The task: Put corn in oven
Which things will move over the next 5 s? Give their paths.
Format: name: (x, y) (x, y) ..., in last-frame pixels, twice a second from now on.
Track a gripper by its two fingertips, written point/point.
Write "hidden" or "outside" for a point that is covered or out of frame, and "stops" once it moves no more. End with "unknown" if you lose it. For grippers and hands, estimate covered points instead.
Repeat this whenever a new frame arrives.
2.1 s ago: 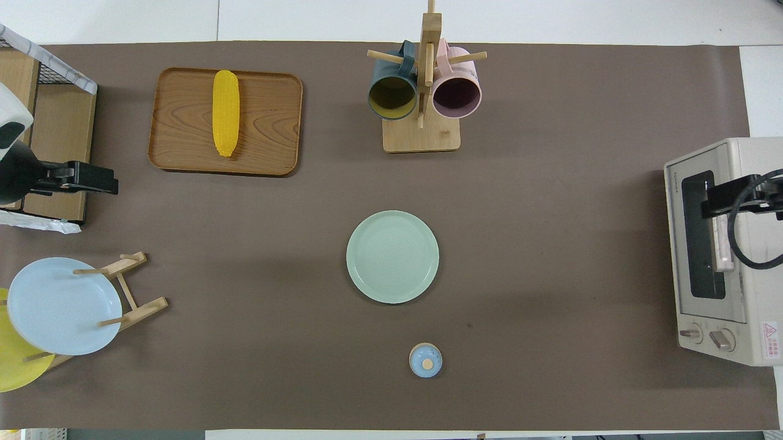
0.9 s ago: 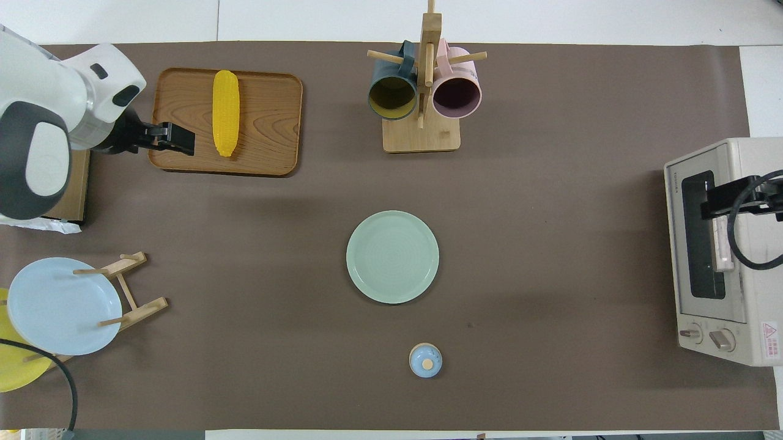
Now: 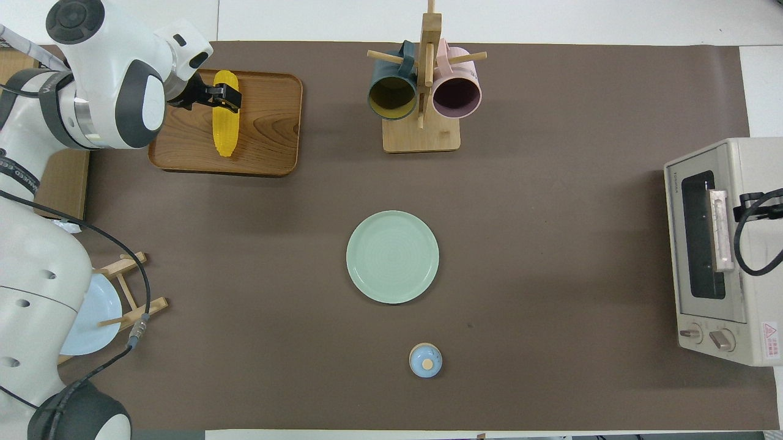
yellow corn cob: (225, 112) (225, 112) (224, 112) (223, 115) (256, 157) (356, 231) (386, 254) (399, 265) stops
toaster oven glass door: (706, 233) (706, 233) (706, 233) (704, 233) (697, 233) (681, 234) (658, 236) (636, 240) stops
robot's left gripper: (231, 105)/(188, 103) (236, 108)/(195, 105) (233, 108)/(208, 106) (232, 100)/(208, 99) (267, 153)/(237, 156) (378, 224)/(349, 224) (400, 245)/(373, 244) (410, 257)/(384, 256) (406, 239)/(362, 239) (315, 174)/(267, 184) (183, 144)/(129, 153)
robot's right gripper: (742, 215)/(741, 215) (727, 218)/(727, 218) (728, 226)/(728, 226) (724, 228)/(724, 228) (704, 228)/(703, 228) (681, 228)/(681, 228) (619, 229)/(619, 229) (585, 232)/(585, 232) (585, 231)/(584, 231) (568, 223)/(567, 223) (571, 224)/(547, 221)

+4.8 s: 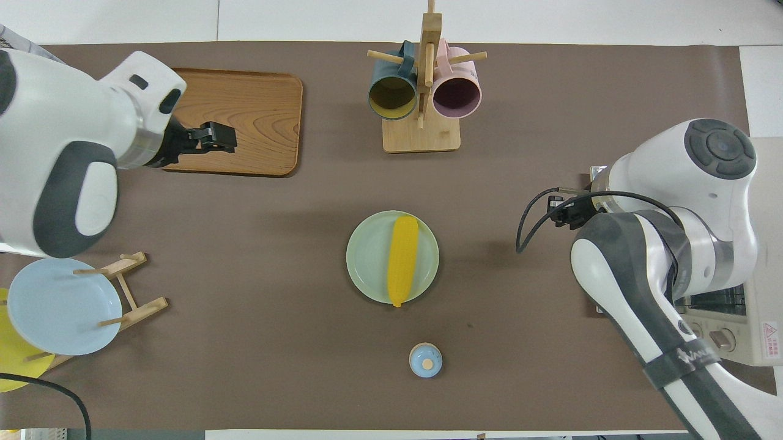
yellow corn cob: (403, 260) (403, 260) (403, 260) (403, 260) (403, 260) (417, 252) (462, 221) (492, 200) hidden hidden hidden
pale green plate: (393, 257) (393, 257) (393, 257) (393, 257) (393, 256) (408, 249) (455, 221) (487, 203) hidden hidden (702, 226)
robot's left gripper: (229, 144)/(178, 155) (152, 160)/(95, 168) (126, 180)/(65, 190) (103, 185)/(41, 198) (114, 182)/(54, 193) (118, 177)/(59, 188) (111, 180)/(51, 187) stops
robot's right gripper: (569, 224)/(560, 222) (563, 229)/(513, 227) (442, 242)/(388, 238) (364, 250)/(319, 250) (365, 257)/(334, 259) (363, 265)/(353, 266) (392, 236)/(391, 236) (480, 200)/(478, 200) (575, 226)/(573, 226) (644, 231)/(642, 232) (661, 234)/(657, 235)

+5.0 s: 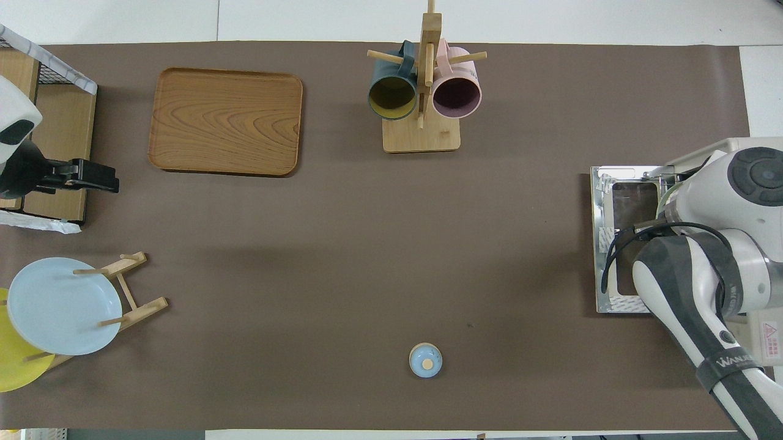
pale green plate: (702, 226) (694, 226) hidden (696, 229) (696, 229) (696, 229) (696, 229) (699, 229) hidden (738, 227) (738, 227)
toaster oven glass door: (636, 240) (636, 240) (636, 240) (636, 240) (636, 240) (636, 240) (636, 240) (638, 238) (660, 236) (697, 234) (706, 233)
robot's right gripper: (659, 234)/(657, 234) (675, 234)/(645, 240) (623, 235)/(612, 236) (578, 253)/(578, 253) (580, 267)/(579, 267) (583, 272)/(582, 272) (589, 276)/(589, 276) (592, 276)/(592, 276) (628, 268)/(626, 269) (723, 260)/(719, 261) (732, 257)/(726, 258)

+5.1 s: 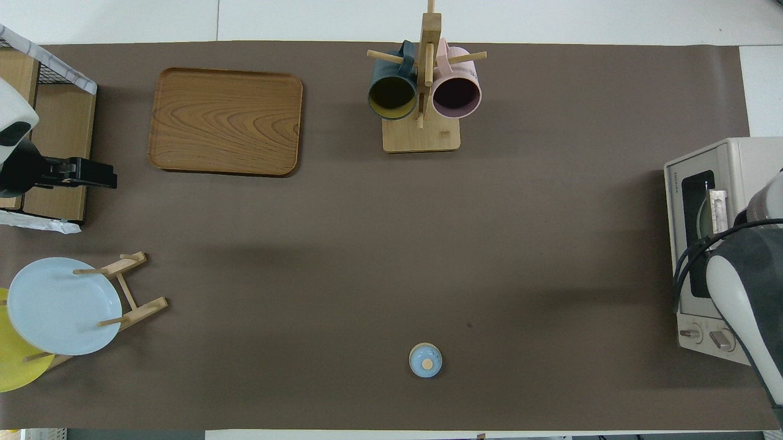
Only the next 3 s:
robot's right gripper: (730, 253)/(723, 254) (720, 252)/(688, 258) (749, 243)/(683, 252) (741, 225)/(675, 231) (743, 211)/(678, 216) (746, 213)/(679, 218) (768, 212)/(700, 214)

